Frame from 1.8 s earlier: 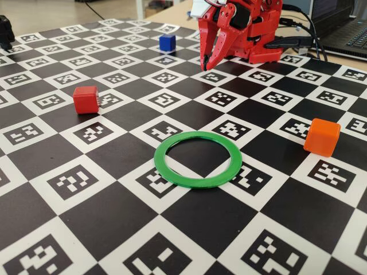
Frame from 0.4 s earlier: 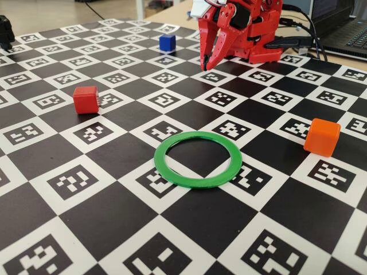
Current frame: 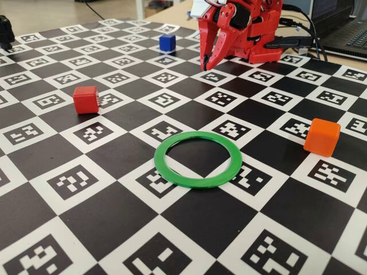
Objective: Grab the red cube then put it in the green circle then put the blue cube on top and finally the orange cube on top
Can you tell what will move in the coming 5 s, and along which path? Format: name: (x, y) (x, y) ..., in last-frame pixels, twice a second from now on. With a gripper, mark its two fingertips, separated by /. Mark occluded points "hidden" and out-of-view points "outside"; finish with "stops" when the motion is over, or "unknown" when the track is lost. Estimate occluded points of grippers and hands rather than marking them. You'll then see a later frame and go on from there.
red robot gripper: (208, 70)/(204, 70) (208, 70)/(204, 70) (207, 70)/(203, 70) (208, 48)/(206, 49) (203, 27)/(205, 28) (163, 17)/(183, 22) (81, 37)/(136, 43) (55, 64)/(117, 69) (51, 88)/(110, 91) (50, 101)/(108, 102) (58, 105)/(105, 105)

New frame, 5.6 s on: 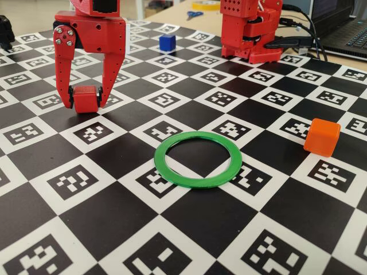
red cube: (87, 100) (94, 88) (119, 56) (165, 41) (187, 57) (192, 90) (196, 123) (196, 143) (197, 146) stops
red robot gripper: (70, 108)/(101, 107) (78, 98)/(109, 96) (102, 64)/(134, 65) (149, 52)/(179, 48) (173, 71)/(201, 62) (179, 106)/(206, 94) (185, 140)/(210, 125) (186, 162)/(209, 146) (187, 165)/(212, 148) (166, 161)/(215, 140) (149, 88)/(205, 90)

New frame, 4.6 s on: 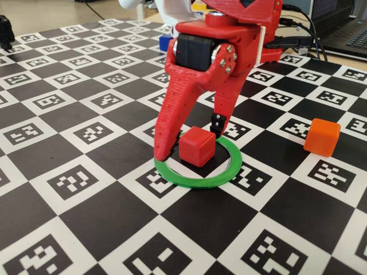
red robot gripper: (162, 160)/(216, 139) (146, 69)/(202, 77) (95, 21)/(146, 31) (100, 0)/(142, 11) (115, 13)/(151, 16) (131, 17)/(159, 17) (146, 18)/(167, 16) (154, 30)/(173, 26) (156, 38)/(174, 35) (157, 46)/(174, 42) (160, 49)/(173, 44)

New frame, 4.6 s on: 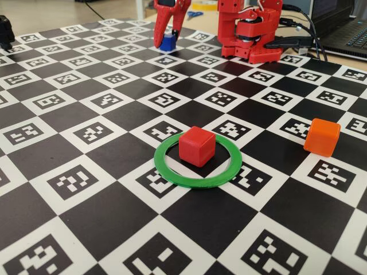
blue cube: (167, 43) (168, 43) (168, 43) (170, 40) (163, 19) (183, 28) (209, 43) (221, 62) (210, 84) (199, 107) (196, 114)
red robot gripper: (157, 48)/(174, 44) (161, 49)/(173, 44) (164, 50)/(173, 45) (166, 48)/(175, 42) (157, 29)/(171, 23) (176, 40)/(192, 31) (202, 57)/(219, 47) (213, 78)/(231, 65) (201, 101)/(222, 87) (189, 125)/(213, 109) (185, 133)/(211, 116)

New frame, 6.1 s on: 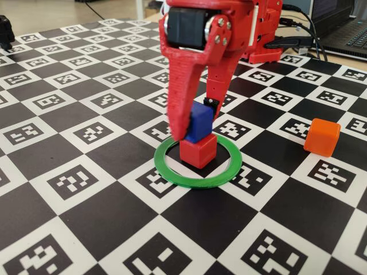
orange cube: (322, 137) (322, 137) (322, 137) (322, 137) (322, 137) (322, 137) (322, 137) (322, 138) (323, 139) (319, 135) (311, 116)
red robot gripper: (178, 141)/(209, 121) (156, 137)/(211, 118) (203, 85)/(244, 77) (266, 52)/(289, 47) (323, 65)/(335, 50) (342, 89)/(353, 72) (324, 134)/(335, 110) (315, 150)/(328, 128) (312, 155)/(326, 137) (311, 150)/(323, 136) (303, 130)/(316, 117)

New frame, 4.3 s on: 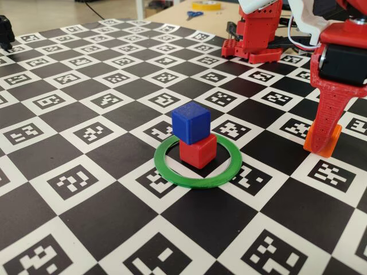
orange cube: (323, 139) (313, 131) (308, 93) (268, 71) (244, 61) (216, 79) (203, 88) (201, 93) (200, 94) stops
red robot gripper: (315, 153)/(327, 139) (306, 145)/(318, 131) (300, 107)/(314, 95) (257, 82)/(277, 71) (230, 71)/(255, 61) (200, 90)/(228, 78) (187, 99)/(216, 87) (185, 102)/(216, 89) (182, 92)/(223, 83) (179, 82)/(229, 76) (193, 43)/(240, 45)

